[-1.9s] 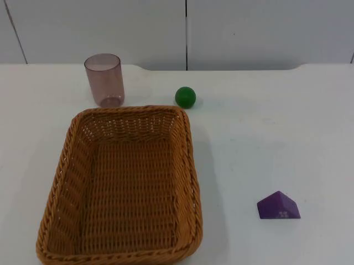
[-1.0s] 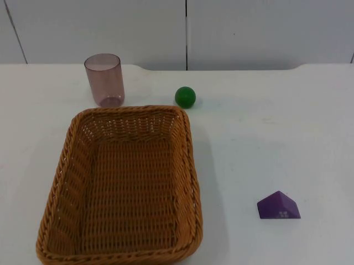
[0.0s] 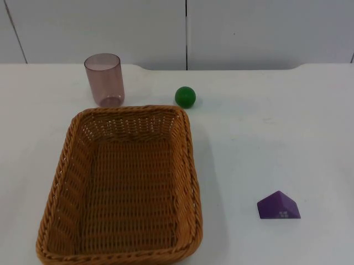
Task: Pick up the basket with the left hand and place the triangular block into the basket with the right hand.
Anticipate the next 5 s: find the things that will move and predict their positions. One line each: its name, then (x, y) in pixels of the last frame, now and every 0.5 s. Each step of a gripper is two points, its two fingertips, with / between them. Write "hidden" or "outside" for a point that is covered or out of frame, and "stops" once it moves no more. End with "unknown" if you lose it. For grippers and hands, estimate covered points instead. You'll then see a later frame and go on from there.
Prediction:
brown wicker basket: (125, 183) (125, 183) (125, 183) (110, 174) (73, 154) (53, 157) (50, 164) (51, 163) (52, 161) stops
robot's left gripper: outside outside/(50, 165) (36, 189)/(89, 188) (68, 192)/(76, 191) (6, 145)/(15, 143) outside outside outside outside stops
robot's right gripper: outside outside outside outside outside outside outside outside (316, 153)/(323, 118) (299, 191)/(298, 156) (286, 220)/(282, 184)

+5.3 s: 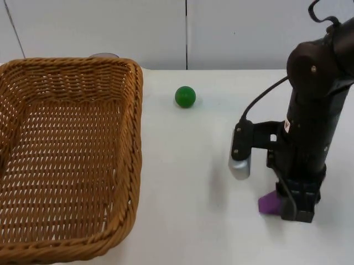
brown wicker basket: (53, 160) (51, 157) (53, 160) (53, 160) (53, 160) (53, 160) (52, 161) (57, 162) (88, 171) (133, 177) (147, 177)
purple triangular block: (279, 204) (291, 143) (311, 103) (216, 46) (105, 79) (90, 104) (97, 117) (100, 119) (127, 131) (164, 145) (175, 148)
robot's left gripper: outside outside outside outside outside outside outside outside (21, 179)/(28, 176) (86, 183)/(92, 181) (101, 183)/(118, 176)
robot's right gripper: (289, 217)/(288, 202) (306, 149)/(307, 133) (322, 120)/(329, 106) (219, 61)/(229, 47) (92, 85)/(105, 72) (82, 101)/(106, 78) (122, 11)/outside outside outside outside outside

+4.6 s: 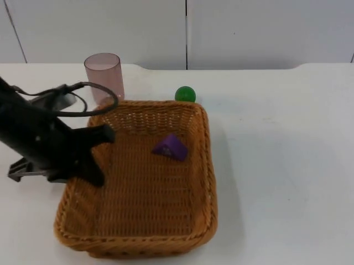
brown wicker basket: (141, 177) (148, 177) (155, 178) stops
purple triangular block: (170, 147) (177, 148) (183, 149) stops
robot's left gripper: (94, 183)/(99, 180) (95, 186)/(125, 174) (48, 123)/(94, 110) outside outside outside outside outside outside outside outside

